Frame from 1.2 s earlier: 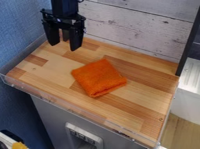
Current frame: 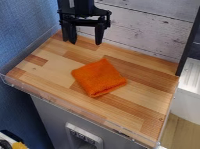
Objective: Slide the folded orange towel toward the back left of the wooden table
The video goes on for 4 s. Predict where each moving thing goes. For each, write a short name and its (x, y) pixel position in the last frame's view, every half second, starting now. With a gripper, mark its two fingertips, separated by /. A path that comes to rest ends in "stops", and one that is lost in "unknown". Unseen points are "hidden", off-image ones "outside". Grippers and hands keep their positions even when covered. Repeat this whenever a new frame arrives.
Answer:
folded orange towel: (99, 77) (99, 77) (99, 77) (98, 78) (98, 78) (96, 78) (89, 72) (88, 67) (85, 66)
black robot gripper: (73, 44)/(98, 44) (85, 51)/(102, 52) (97, 62)/(104, 62) (99, 70)/(102, 70) (96, 77)/(100, 77) (93, 82)/(97, 82) (87, 75)/(90, 75) (84, 71)/(87, 71) (80, 69)/(83, 69)

